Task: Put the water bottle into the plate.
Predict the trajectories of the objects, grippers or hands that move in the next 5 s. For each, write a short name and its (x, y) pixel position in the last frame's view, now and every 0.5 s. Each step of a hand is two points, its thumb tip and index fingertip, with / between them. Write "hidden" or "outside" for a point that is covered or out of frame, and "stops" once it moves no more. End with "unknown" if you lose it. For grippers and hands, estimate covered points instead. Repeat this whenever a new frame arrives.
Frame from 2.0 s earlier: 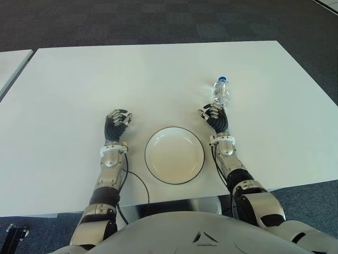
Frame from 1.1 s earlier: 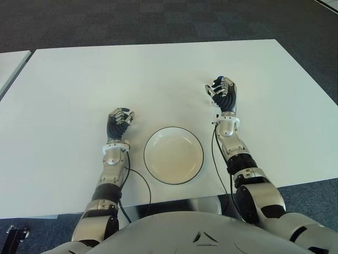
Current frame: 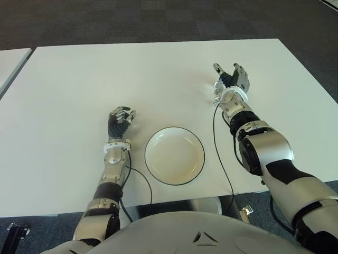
left robot hand: (134, 111)/(130, 108) (133, 111)/(129, 109) (133, 111)/(129, 109) (133, 112)/(129, 109) (131, 112)/(127, 110) (129, 114)/(126, 112) (128, 115)/(124, 113) stops
right robot hand: (215, 64)/(235, 64) (218, 73)/(237, 75) (212, 92)/(230, 91) (208, 104)/(227, 99) (208, 108)/(226, 101) (209, 109)/(226, 100) (209, 109)/(226, 100) (219, 107)/(233, 98) (225, 102)/(238, 94) (224, 91)/(239, 78) (224, 81)/(242, 68)

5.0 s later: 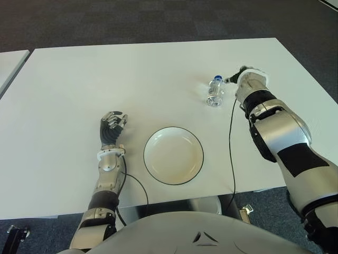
left robot hand: (126, 115)/(123, 113) (126, 115)/(123, 113) (125, 117)/(121, 115) (123, 119)/(119, 117) (122, 122)/(117, 119) (120, 124)/(116, 121) (119, 124)/(115, 122) (119, 124)/(115, 122) (119, 123)/(115, 121) (120, 121)/(116, 119) (121, 119)/(117, 117)
right robot hand: (224, 81)/(242, 68) (223, 70)/(243, 60) (224, 70)/(244, 60) (225, 70)/(244, 60) (225, 70)/(245, 60) (226, 70)/(246, 60) (226, 70)/(246, 60) (222, 70)/(242, 60) (204, 67)/(222, 59) (199, 64)/(215, 57) (201, 60)/(215, 54)

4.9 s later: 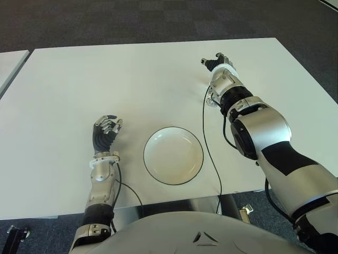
clear water bottle with blue cap: (216, 92) (216, 92) (216, 92) (216, 92) (217, 94) (212, 97) (205, 100) (201, 100) stops
left robot hand: (121, 120)/(117, 117) (121, 118)/(116, 116) (121, 118)/(117, 115) (120, 121)/(116, 118) (117, 122)/(113, 119) stops
right robot hand: (202, 61)/(217, 55) (197, 58)/(209, 53) (200, 62)/(213, 56) (202, 79)/(215, 73) (210, 77)/(222, 76) (209, 80)/(221, 80) (209, 82)/(220, 83) (209, 82)/(220, 83) (209, 82)/(220, 83) (209, 82)/(220, 83) (204, 85)/(215, 79)

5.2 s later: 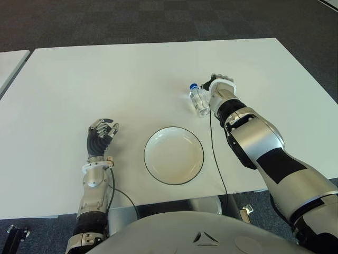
right robot hand: (201, 87)/(212, 77) (197, 85)/(208, 74) (196, 83)/(207, 71) (194, 79)/(206, 67) (194, 90)/(207, 78) (194, 99)/(207, 87) (194, 107)/(207, 92) (195, 114)/(206, 96) (195, 114)/(206, 96) (195, 113)/(207, 95) (196, 112)/(210, 94)

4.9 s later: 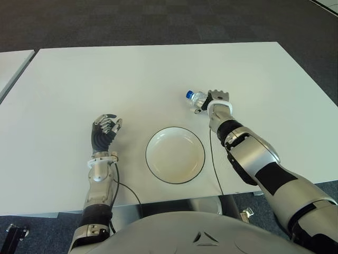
clear water bottle with blue cap: (203, 102) (206, 100) (208, 96) (211, 91) (204, 77) (195, 61) (184, 70) (175, 102) (171, 131) (167, 147) (166, 149)
right robot hand: (195, 112)/(209, 94) (198, 109)/(213, 93) (199, 104)/(215, 91) (199, 96)/(216, 88) (191, 86)/(210, 72) (181, 75)/(201, 52) (173, 89)/(188, 57) (173, 121)/(174, 87) (178, 149)/(167, 117) (176, 164)/(162, 133) (172, 163)/(161, 135)

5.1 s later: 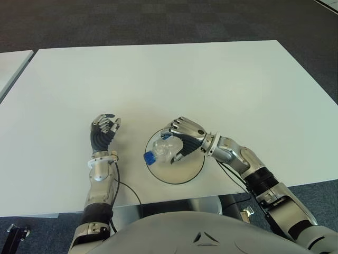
clear water bottle with blue cap: (166, 149) (163, 151) (162, 152) (162, 154) (163, 159) (164, 163) (171, 164) (175, 165) stops
right robot hand: (172, 162)/(161, 134) (169, 166)/(159, 138) (167, 171)/(150, 137) (168, 175)/(145, 137) (169, 178)/(144, 139) (170, 180)/(144, 141) (168, 177)/(143, 139) (166, 173)/(145, 135) (165, 169)/(146, 130) (164, 164)/(147, 124) (163, 161)/(150, 119)

